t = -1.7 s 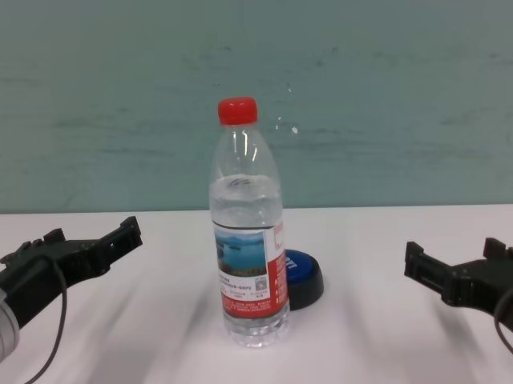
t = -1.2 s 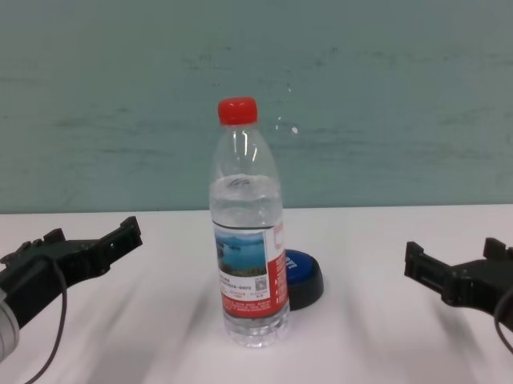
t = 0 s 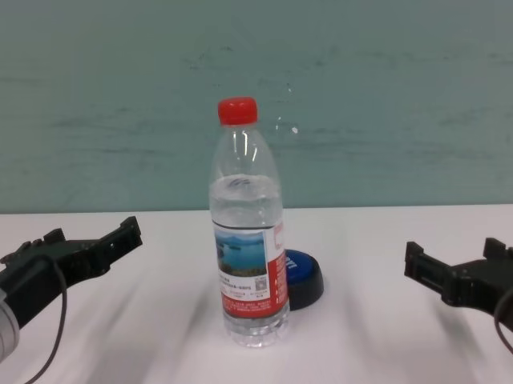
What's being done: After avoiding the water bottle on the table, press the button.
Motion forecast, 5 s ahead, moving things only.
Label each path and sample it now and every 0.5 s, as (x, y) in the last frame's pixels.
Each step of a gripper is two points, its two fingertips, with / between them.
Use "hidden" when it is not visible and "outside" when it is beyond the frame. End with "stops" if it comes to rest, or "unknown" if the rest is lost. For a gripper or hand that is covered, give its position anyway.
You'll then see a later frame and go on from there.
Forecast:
robot's left gripper: (43, 215)/(116, 221) (46, 218)/(118, 225) (39, 221)/(112, 229) (22, 219)/(95, 227) (6, 215)/(81, 224) (2, 213)/(78, 224) (11, 212)/(88, 227) (27, 219)/(105, 237) (39, 233)/(116, 254) (52, 239)/(129, 261) (68, 234)/(145, 255)

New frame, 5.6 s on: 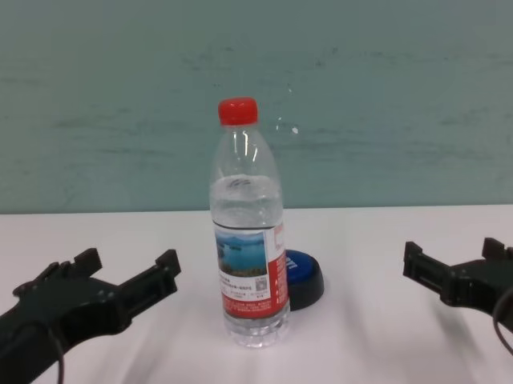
robot's left gripper: (81, 230)/(158, 250) (88, 229)/(165, 250) (93, 229)/(170, 250) (85, 228)/(162, 247) (72, 227)/(149, 245) (55, 222)/(132, 238) (44, 215)/(120, 229) (48, 209)/(123, 222) (64, 206)/(137, 218) (78, 203)/(150, 216) (88, 197)/(159, 210)

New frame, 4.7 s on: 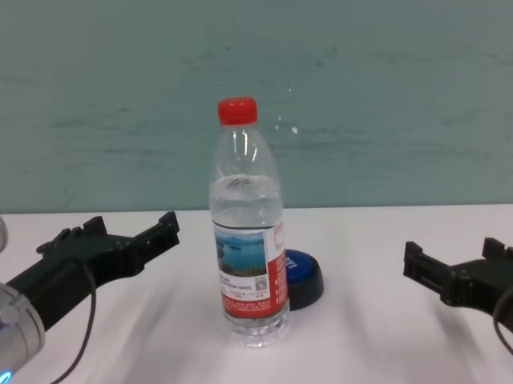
robot's left gripper: (83, 201)/(154, 214) (90, 195)/(161, 207) (96, 184)/(165, 197) (100, 171)/(168, 184) (105, 161)/(171, 173) (115, 158)/(178, 171) (122, 154)/(184, 169) (128, 154)/(189, 169) (134, 157)/(195, 173) (134, 160)/(196, 175) (124, 160)/(185, 174)

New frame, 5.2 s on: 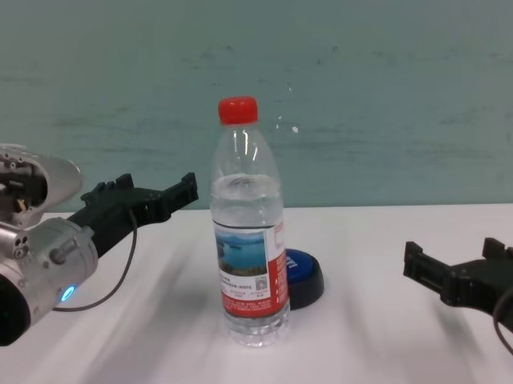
robot's left gripper: (119, 159)/(180, 174) (111, 158)/(173, 172) (104, 159)/(165, 174) (84, 163)/(147, 177) (54, 166)/(119, 177) (30, 172)/(98, 183) (19, 181)/(89, 193) (17, 192)/(87, 206) (24, 202)/(96, 218) (33, 212)/(106, 231) (36, 216)/(108, 236)

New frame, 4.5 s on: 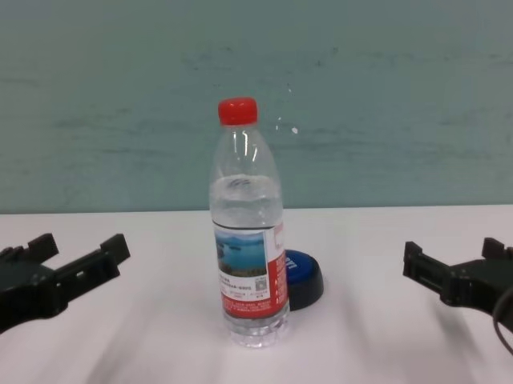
robot's right gripper: (410, 230)/(485, 229) (405, 230)/(480, 228) (403, 225)/(475, 221) (401, 215)/(470, 209) (393, 207)/(458, 200) (384, 198)/(446, 189) (375, 194)/(435, 183) (365, 193)/(423, 181) (355, 188)/(411, 176) (348, 183)/(403, 171) (342, 183)/(397, 170)

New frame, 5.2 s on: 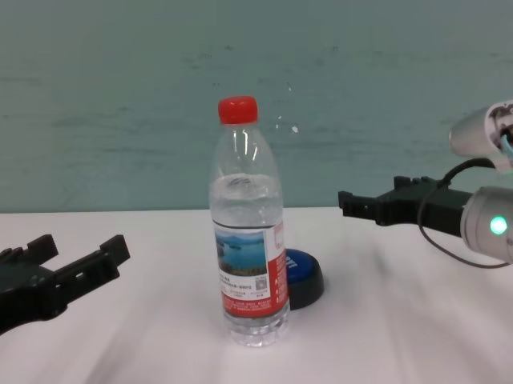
robot's right gripper: (340, 183)/(394, 171) (332, 184)/(385, 172) (321, 187)/(372, 174) (307, 190)/(356, 177) (292, 194)/(340, 180) (281, 198)/(328, 184) (270, 206)/(315, 192) (262, 218)/(308, 204) (262, 227)/(306, 214) (264, 218)/(310, 205) (273, 201)/(321, 188)

